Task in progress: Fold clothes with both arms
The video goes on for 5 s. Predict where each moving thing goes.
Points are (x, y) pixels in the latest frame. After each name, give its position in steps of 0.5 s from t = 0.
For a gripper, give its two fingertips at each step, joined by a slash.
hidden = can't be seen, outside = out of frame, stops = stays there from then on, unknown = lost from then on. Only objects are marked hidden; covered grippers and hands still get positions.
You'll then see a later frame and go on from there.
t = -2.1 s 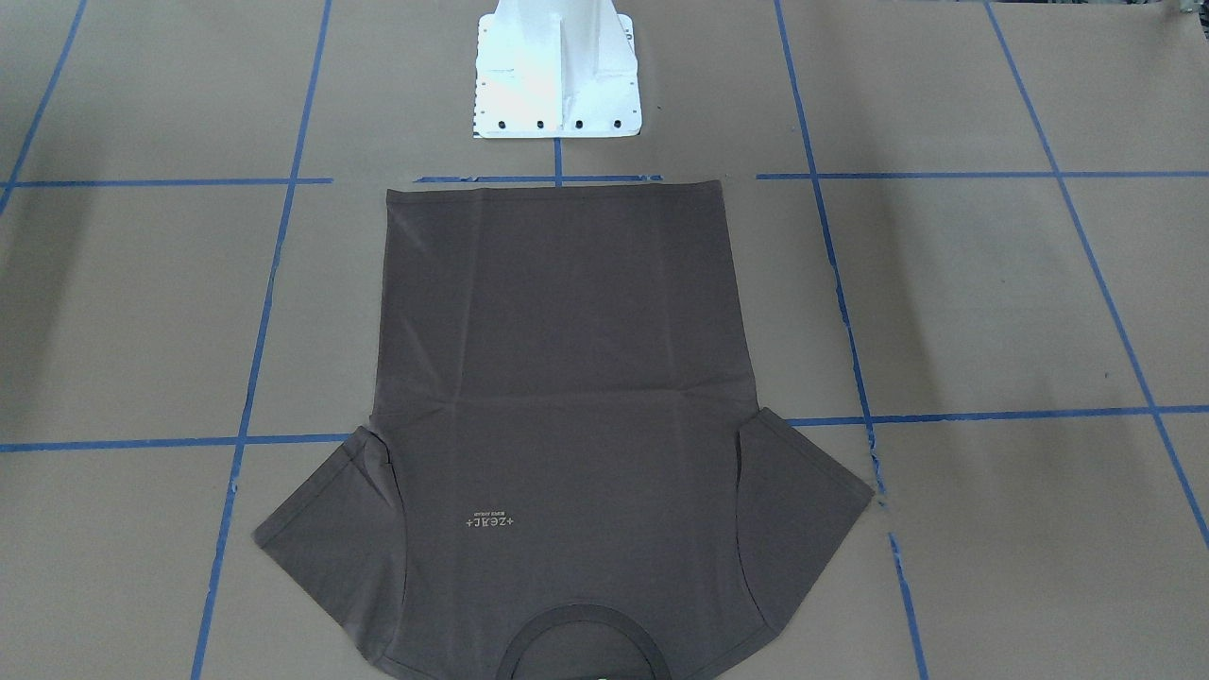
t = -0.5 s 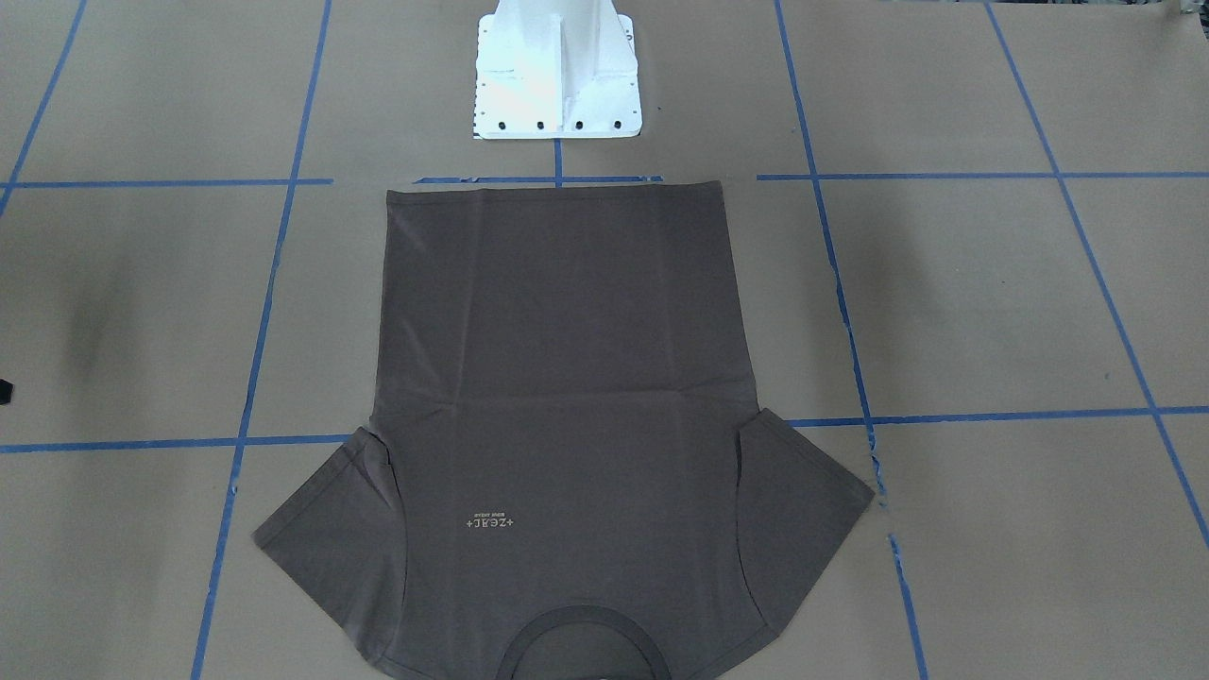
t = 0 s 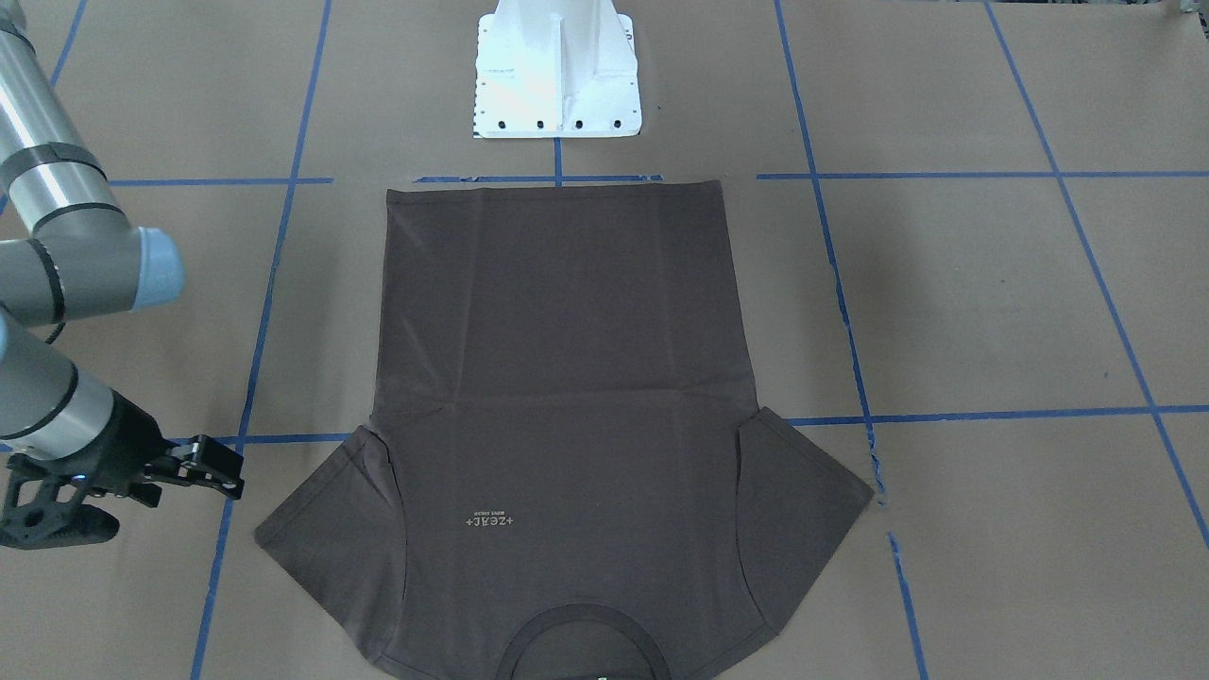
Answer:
robot's left gripper: outside outside outside outside outside outside outside outside outside outside/(1154, 444) (1034, 484)/(961, 482)
robot's right gripper: (232, 489)/(155, 497) (297, 509)/(225, 513) (310, 522)/(240, 526) (310, 526)/(243, 529) (301, 527)/(255, 530) (292, 533)/(283, 533) (320, 536)/(319, 536) (452, 517)/(451, 517) (520, 503)/(510, 506) (525, 479)/(455, 495) (400, 458)/(318, 467)

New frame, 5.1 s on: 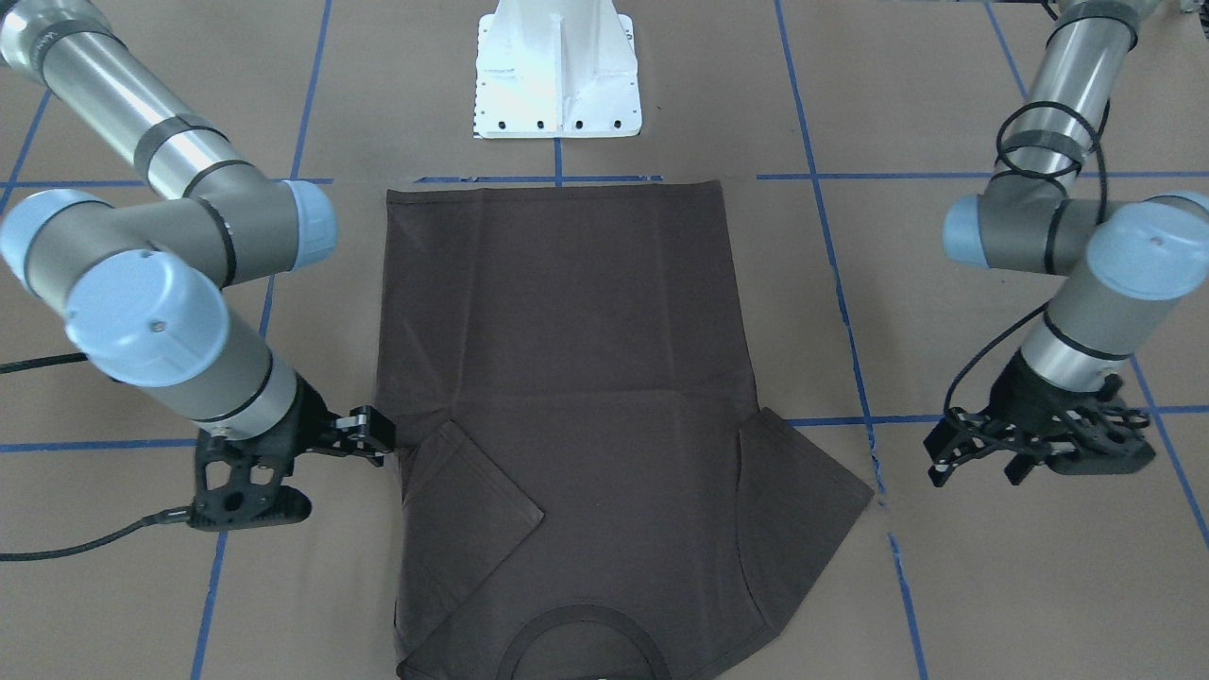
robot's left gripper: (1015, 483)/(943, 483) (923, 474)/(857, 482) (891, 488)/(826, 498) (890, 491)/(828, 501) (891, 494)/(836, 503) (876, 500)/(847, 505) (847, 502)/(845, 502) (770, 510)/(768, 510) (691, 514)/(689, 515) (692, 499)/(639, 507) (738, 420)/(667, 425)
robot's right gripper: (383, 458)/(301, 467) (303, 460)/(221, 469) (296, 461)/(214, 470) (295, 461)/(213, 470) (297, 460)/(216, 469) (298, 460)/(216, 469) (296, 460)/(215, 468) (294, 459)/(213, 468) (292, 456)/(214, 468) (295, 451)/(218, 463) (312, 377)/(244, 381)

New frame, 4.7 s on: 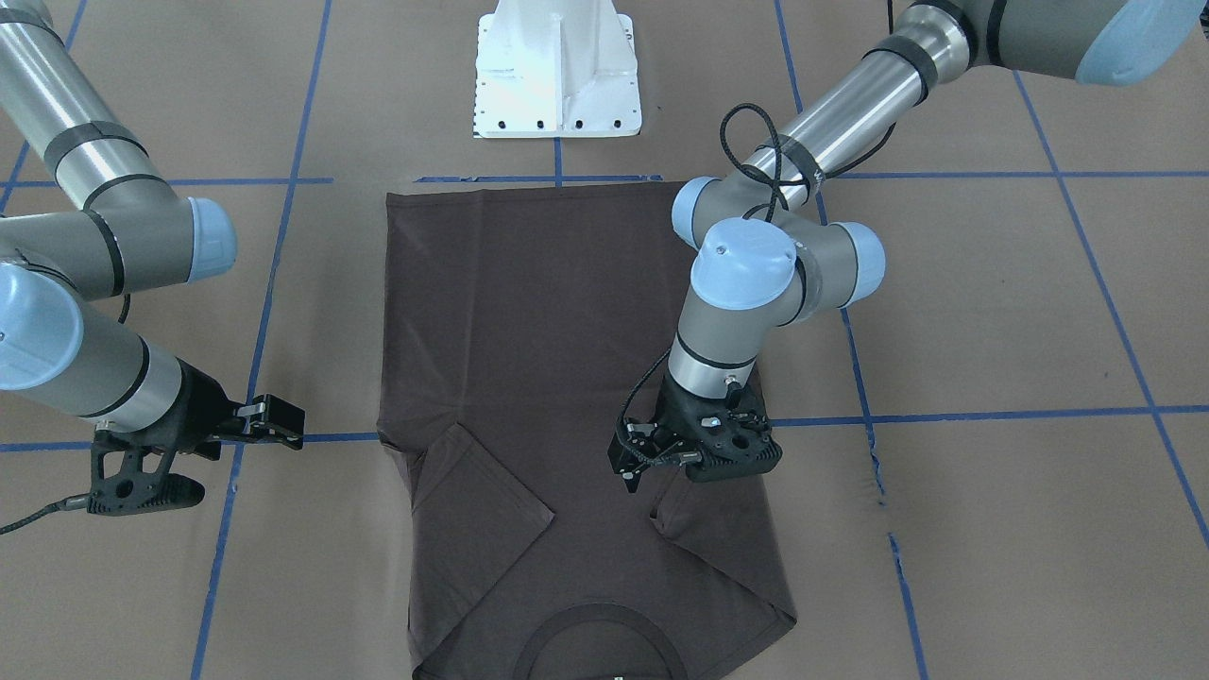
robot's left gripper: (702, 478)/(632, 487) (756, 396)/(683, 398) (773, 350)/(700, 346) (769, 341)/(694, 334) (769, 339)/(694, 333) (769, 338)/(694, 331) (769, 337)/(694, 331) (770, 337)/(696, 331) (780, 266)/(721, 270) (744, 190)/(696, 205) (728, 175)/(684, 192)
robot's right gripper: (298, 440)/(223, 450) (327, 342)/(263, 345) (382, 251)/(321, 251) (414, 215)/(356, 214) (423, 202)/(368, 203) (419, 199)/(377, 200) (406, 201)/(389, 201) (401, 200)/(399, 200) stops

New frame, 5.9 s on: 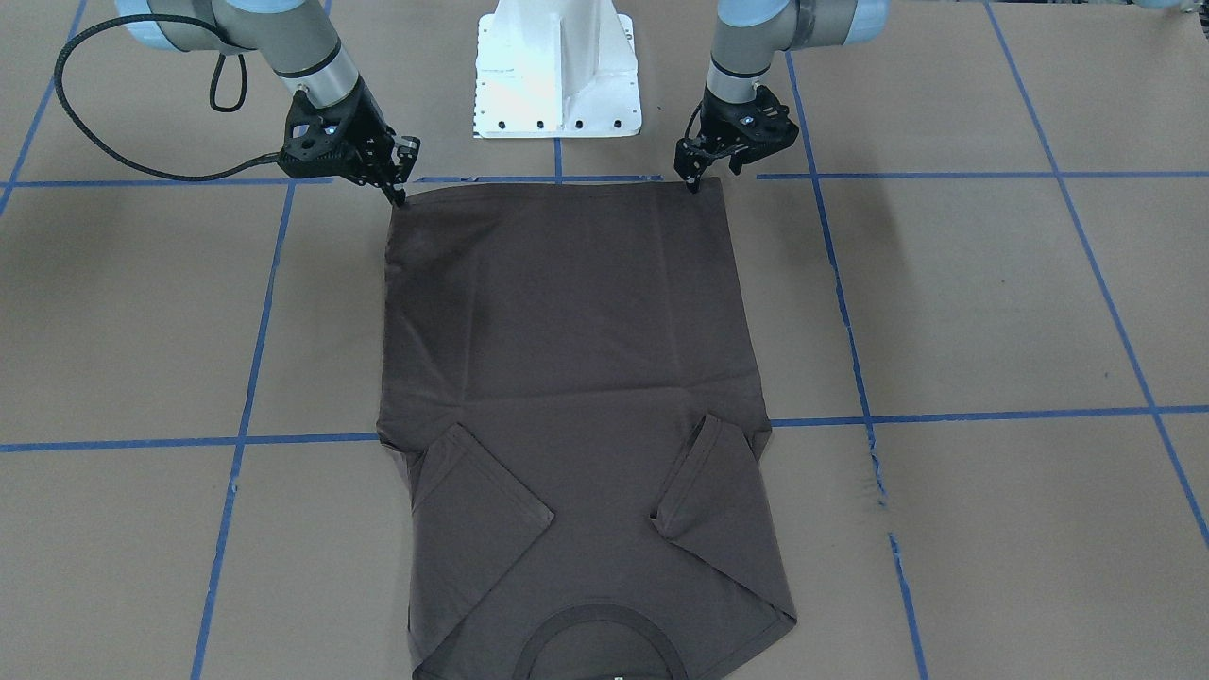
dark brown T-shirt: (576, 442) (577, 440) (578, 438) (577, 427) (571, 391) (566, 355) (564, 356) (567, 390) (570, 424) (571, 436) (571, 443)
robot's left gripper: (732, 177)/(692, 194) (728, 180)/(693, 195) (712, 185)/(699, 191) (694, 170)/(693, 171) (690, 143)/(689, 143) (694, 90)/(692, 90) (693, 81)/(691, 81) (723, 171)/(721, 171) (770, 315)/(768, 315) (774, 425)/(772, 425) (785, 471)/(783, 472)
robot's right gripper: (401, 201)/(400, 201) (400, 201)/(399, 201) (399, 203)/(398, 203) (398, 200)/(396, 200) (375, 167)/(374, 167) (371, 98)/(369, 99) (360, 113)/(359, 114) (348, 232)/(346, 233) (348, 375)/(346, 375) (372, 471)/(370, 471) (361, 508)/(359, 507)

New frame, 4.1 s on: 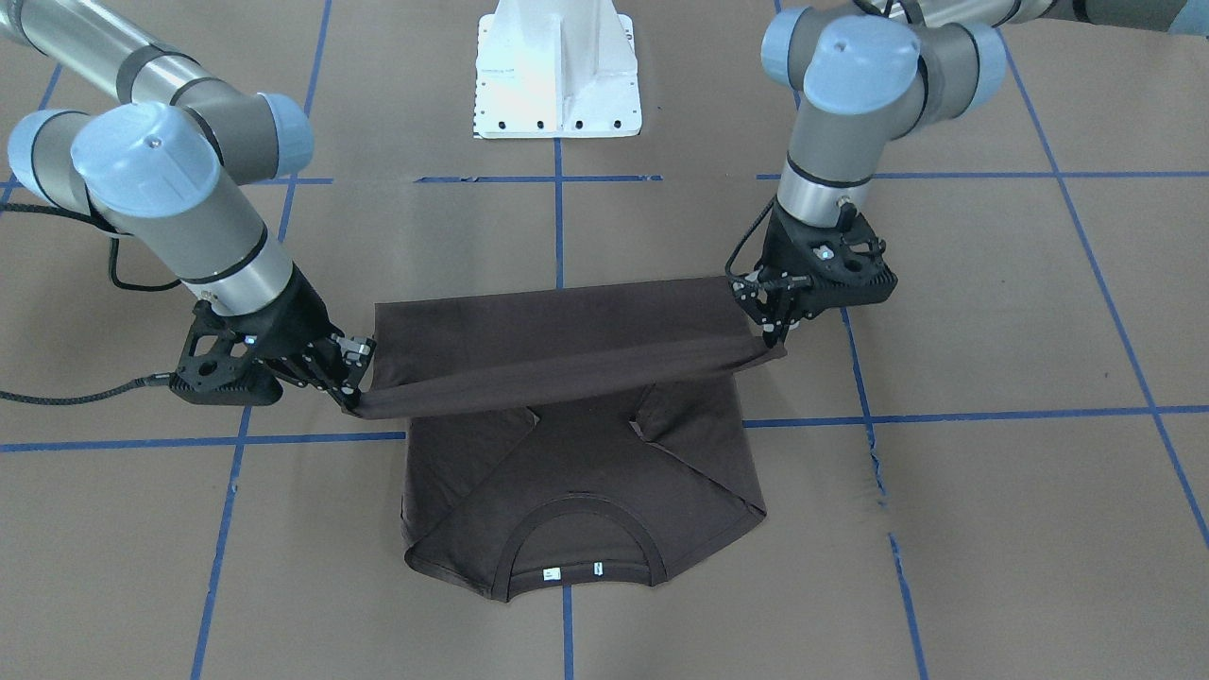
robot's left gripper: (772, 342)/(770, 342) (776, 440)/(774, 440) (787, 474)/(785, 475) (788, 478)/(786, 478) (779, 480)/(777, 480) (803, 478)/(751, 486) (810, 473)/(736, 484) (808, 469)/(734, 480) (807, 468)/(733, 479) (806, 466)/(731, 476) (800, 461)/(724, 469)
robot's right gripper: (353, 399)/(351, 399) (373, 482)/(371, 482) (356, 513)/(354, 512) (357, 536)/(355, 535) (376, 535)/(374, 534) (401, 513)/(355, 508) (419, 399)/(352, 398) (418, 361)/(355, 361) (416, 351)/(354, 352) (411, 344)/(368, 345) (392, 332)/(390, 332)

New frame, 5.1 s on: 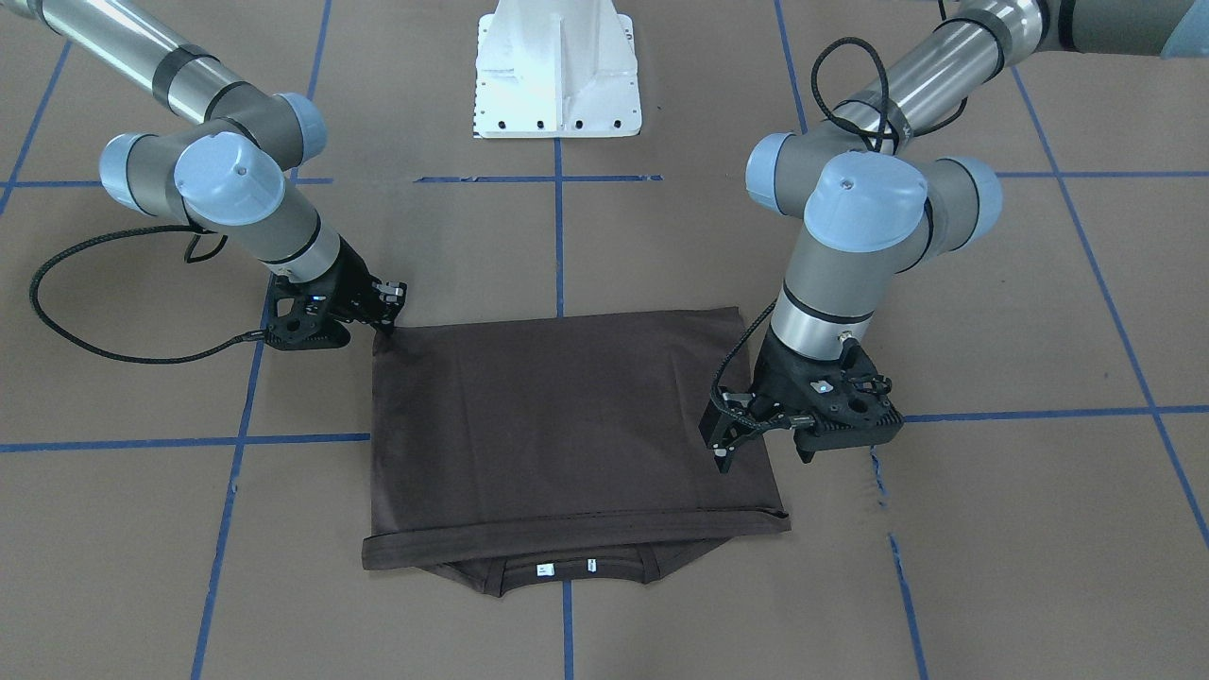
dark brown T-shirt: (569, 444) (503, 371) (478, 318) (457, 267) (457, 266) (457, 266) (457, 266) (462, 270) (489, 294) (517, 322) (547, 364)
robot's left gripper: (799, 461)/(723, 468) (794, 456)/(718, 463) (790, 453)/(714, 460) (751, 384)/(683, 388) (674, 273)/(623, 289) (656, 253)/(617, 270) (653, 258)/(630, 270) (641, 258)/(640, 258) (663, 279)/(663, 280) (697, 400)/(697, 400) (684, 514)/(683, 514)
robot's right gripper: (390, 328)/(388, 328) (374, 228)/(373, 229) (391, 91)/(388, 92) (423, 87)/(378, 96) (399, 156)/(343, 164) (395, 171)/(338, 179) (397, 172)/(340, 180) (395, 181)/(337, 187) (393, 185)/(335, 190) (392, 191)/(335, 196) (391, 199)/(334, 202)

